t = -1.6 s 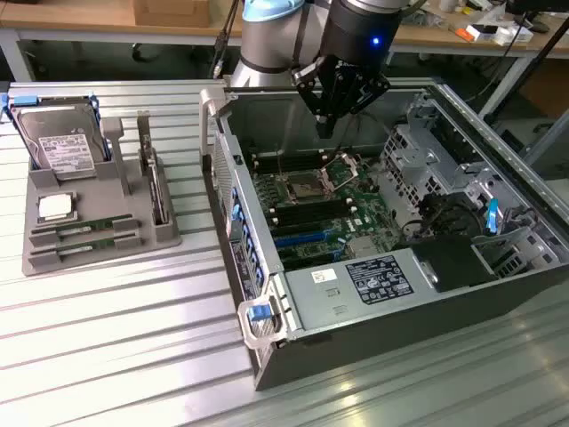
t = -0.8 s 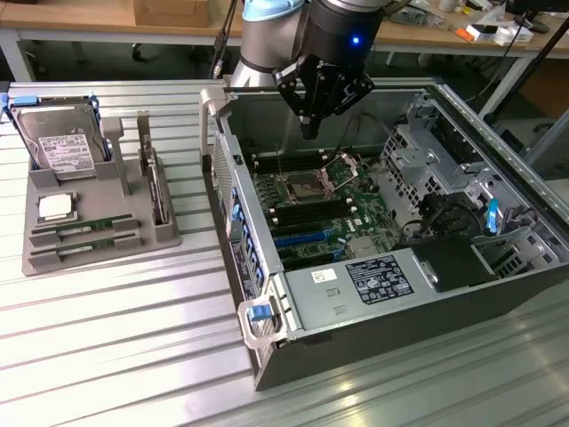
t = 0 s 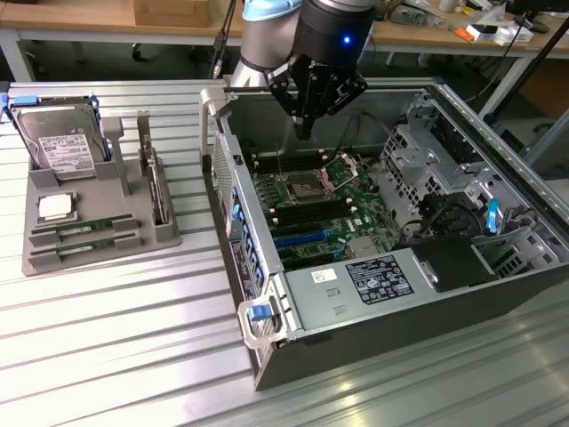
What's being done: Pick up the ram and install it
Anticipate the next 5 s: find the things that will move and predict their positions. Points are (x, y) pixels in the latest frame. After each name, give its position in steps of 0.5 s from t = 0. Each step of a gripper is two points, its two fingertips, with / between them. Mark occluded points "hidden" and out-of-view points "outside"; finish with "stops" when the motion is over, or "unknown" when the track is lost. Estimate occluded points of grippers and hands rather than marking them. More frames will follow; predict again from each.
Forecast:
gripper: (303, 136)/(303, 136) (300, 136)/(300, 136) (298, 136)/(298, 136) (296, 136)/(295, 136) (292, 136)/(292, 136) (290, 137)/(290, 137) (288, 137)/(288, 137) (285, 137)/(285, 137) (282, 137)/(282, 137) (280, 137)/(279, 137) (277, 138)/(276, 138)

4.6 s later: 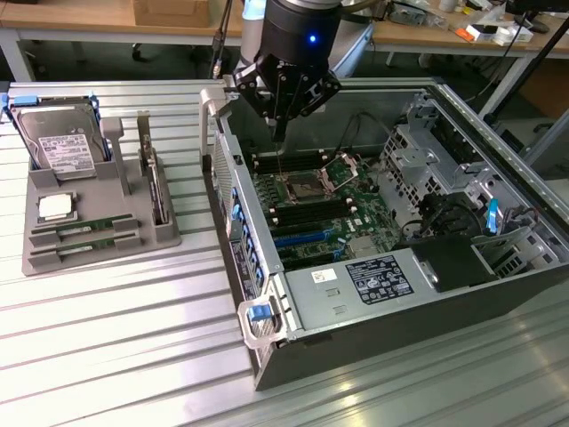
gripper: (279, 137)/(279, 137) (276, 138)/(276, 138) (274, 138)/(274, 138) (272, 138)/(271, 138) (270, 138)/(270, 138) (269, 138)/(268, 138) (266, 138)/(266, 138) (264, 138)/(263, 138) (261, 139)/(260, 139) (258, 139)/(257, 139) (255, 139)/(255, 139)

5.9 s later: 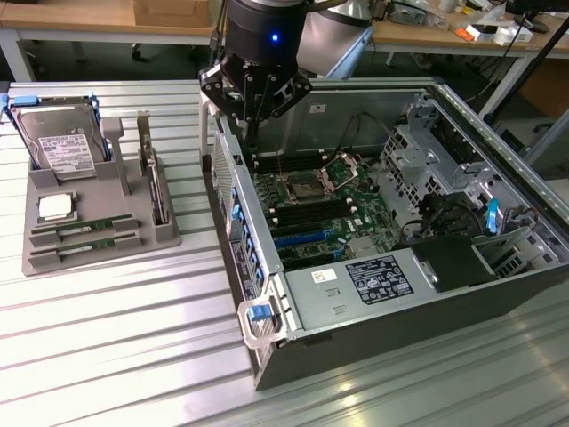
gripper: (251, 139)/(251, 139) (249, 140)/(248, 140) (246, 140)/(245, 140) (242, 140)/(242, 140) (239, 140)/(238, 140) (236, 140)/(236, 140) (235, 141)/(234, 141) (233, 141)/(232, 141) (231, 141)/(230, 141) (224, 141)/(223, 141) (222, 141)/(222, 141)

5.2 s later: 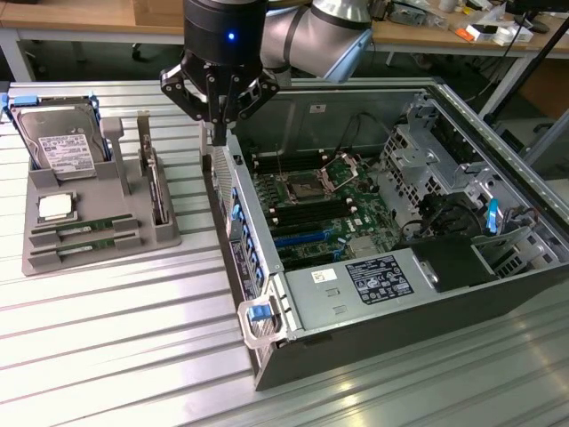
gripper: (222, 141)/(221, 142) (219, 142)/(218, 142) (217, 142)/(216, 142) (215, 142)/(214, 142) (213, 142)/(213, 142) (212, 142)/(211, 142) (210, 142)/(210, 142) (206, 143)/(206, 143) (202, 143)/(202, 143) (196, 143)/(196, 143) (190, 144)/(189, 144)

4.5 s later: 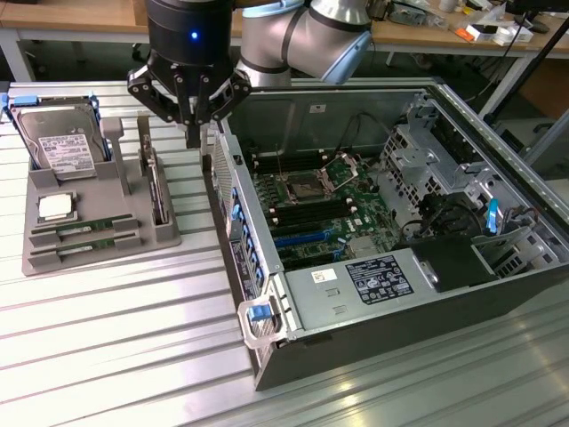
gripper: (196, 143)/(196, 143) (190, 144)/(189, 144) (186, 144)/(186, 144) (182, 144)/(182, 144) (177, 145)/(177, 145) (173, 145)/(172, 145) (168, 145)/(168, 145) (165, 146)/(164, 146) (161, 146)/(160, 146) (158, 146)/(157, 146) (155, 146)/(155, 146)

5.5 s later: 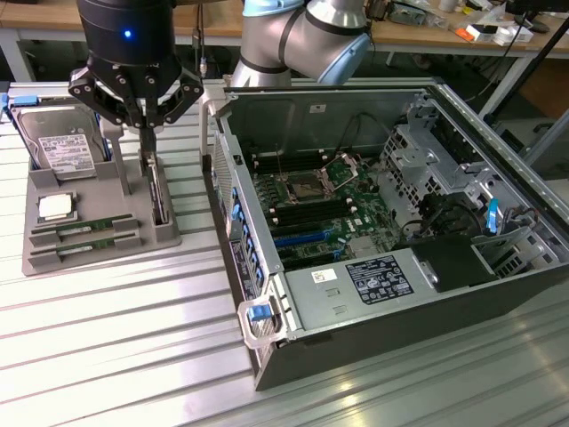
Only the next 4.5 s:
gripper: (153, 147)/(152, 147) (151, 147)/(150, 147) (148, 147)/(148, 147) (146, 147)/(146, 147) (143, 147)/(142, 147) (140, 148)/(139, 148) (137, 148)/(137, 148) (133, 148)/(132, 148) (129, 148)/(128, 148) (120, 149)/(120, 149)

